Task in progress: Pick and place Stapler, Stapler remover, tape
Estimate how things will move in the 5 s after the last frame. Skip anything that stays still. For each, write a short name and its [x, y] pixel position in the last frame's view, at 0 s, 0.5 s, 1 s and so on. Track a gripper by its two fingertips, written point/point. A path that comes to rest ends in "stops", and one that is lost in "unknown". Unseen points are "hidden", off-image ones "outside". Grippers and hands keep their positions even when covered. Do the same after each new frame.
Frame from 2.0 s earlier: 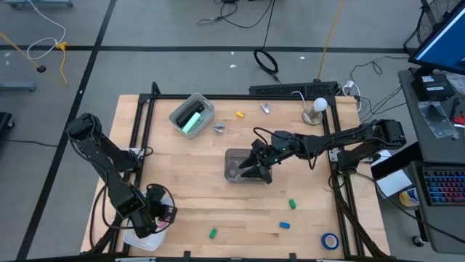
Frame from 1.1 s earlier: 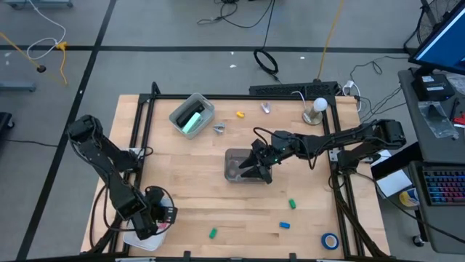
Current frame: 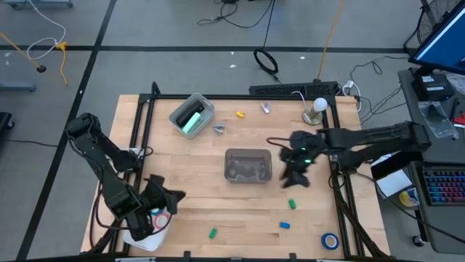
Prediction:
blue tape roll: [330, 241] [330, 241] [330, 241] [330, 241] [325, 234] [320, 228] [315, 221] [282, 189] [262, 177] [249, 172] [249, 171]
robot's left gripper: [184, 192]/[187, 194] [189, 173]/[191, 175] [191, 167]/[193, 169] [192, 172]/[194, 173] [195, 175]/[197, 177] [195, 175]/[197, 178] [205, 180]/[207, 182] [221, 183]/[222, 185] [230, 177]/[231, 181] [244, 176]/[245, 180] [249, 174]/[250, 177]
robot's right gripper: [282, 188]/[280, 181] [331, 210]/[332, 203] [337, 228]/[335, 217] [328, 241]/[324, 230] [329, 240]/[326, 229] [328, 230]/[327, 227] [313, 217]/[313, 215] [279, 186]/[279, 185] [258, 173]/[257, 172] [245, 169]/[245, 167] [244, 166]/[244, 165]

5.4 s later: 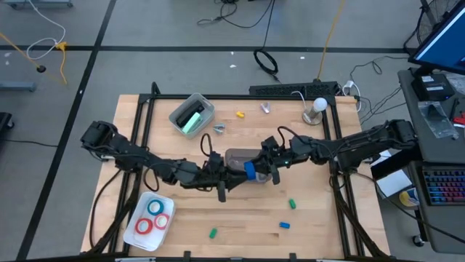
blue tape roll: [249, 170] [248, 170] [248, 165] [246, 169] [220, 190] [179, 220] [157, 231] [153, 234] stops
robot's left gripper: [249, 175]/[250, 179] [249, 178]/[250, 181] [250, 170]/[251, 172] [250, 170]/[251, 171] [232, 187]/[233, 187] [185, 221]/[186, 221] [158, 234]/[160, 234] [157, 235]/[158, 235] stops
robot's right gripper: [244, 164]/[244, 163] [244, 164]/[244, 163] [243, 159]/[244, 158] [244, 164]/[244, 161] [257, 189]/[254, 182] stops

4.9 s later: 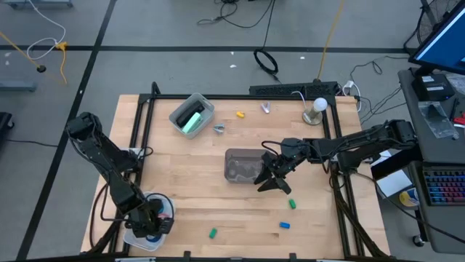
robot's left gripper: [156, 236]/[159, 237] [153, 238]/[161, 239] [189, 206]/[193, 206] [204, 184]/[207, 188] [207, 169]/[211, 174] [208, 167]/[211, 173] [203, 172]/[207, 177] [201, 174]/[205, 180] stops
robot's right gripper: [258, 190]/[255, 184] [258, 190]/[255, 184] [275, 201]/[273, 196] [300, 203]/[302, 197] [301, 202]/[303, 196] [296, 201]/[299, 195] [294, 205]/[300, 199] [286, 202]/[294, 198] [289, 207]/[298, 204] [290, 205]/[295, 203] [288, 203]/[290, 202]

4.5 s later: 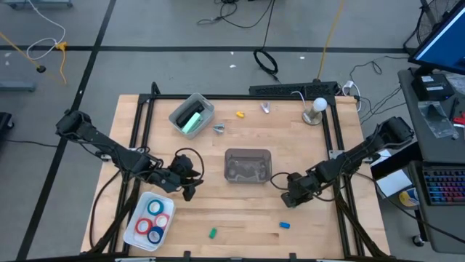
small green stapler: hidden hidden [276, 186] [271, 175] [266, 164] [262, 154] [259, 151] [257, 148] stops
robot's left gripper: [202, 175]/[205, 182] [204, 175]/[207, 181] [221, 160]/[222, 165] [235, 149]/[236, 152] [259, 149]/[260, 152] [261, 149]/[262, 152] [259, 148]/[262, 151] [260, 146]/[262, 148] [261, 140]/[262, 142] stops
robot's right gripper: [290, 205]/[295, 203] [288, 203]/[290, 202] [275, 189]/[275, 189] [265, 160]/[264, 159] [261, 161]/[260, 161] [260, 155]/[259, 154] [255, 153]/[254, 153] [255, 153]/[254, 153] [254, 150]/[254, 150] stops

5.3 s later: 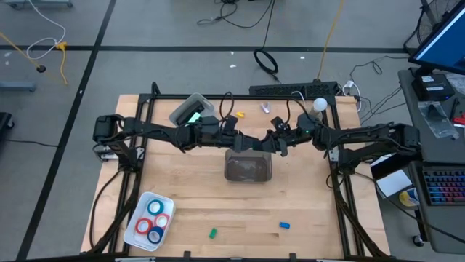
small green stapler: hidden hidden hidden [251, 138] hidden hidden hidden hidden hidden [206, 114] [206, 114]
robot's left gripper: [259, 140]/[261, 143] [259, 140]/[260, 141] [259, 138]/[260, 139] [248, 123]/[249, 124] [209, 105]/[211, 106] [203, 108]/[206, 109] [204, 107]/[209, 109] [220, 93]/[224, 95] [231, 122]/[232, 126] [226, 173]/[228, 176] [212, 228]/[216, 228]
robot's right gripper: [254, 147]/[253, 146] [253, 146]/[253, 145] [254, 149]/[253, 147] [261, 162]/[257, 160] [257, 143]/[256, 140] [261, 119]/[260, 117] [262, 115]/[261, 113] [263, 111]/[263, 108] [264, 115]/[262, 111] [264, 119]/[263, 116] [265, 121]/[263, 117]

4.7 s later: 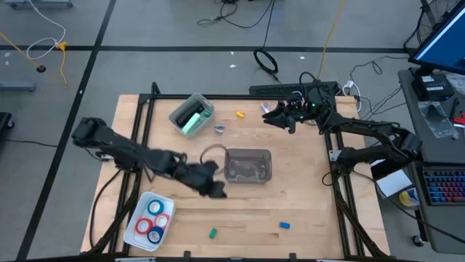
robot's left gripper: [225, 196]/[228, 197] [209, 233]/[213, 233] [212, 224]/[216, 225] [211, 225]/[215, 225] [210, 218]/[219, 219] [217, 217]/[226, 217] [213, 223]/[224, 227] [208, 232]/[219, 236] [207, 234]/[217, 238] [206, 231]/[213, 234] [208, 216]/[211, 218]

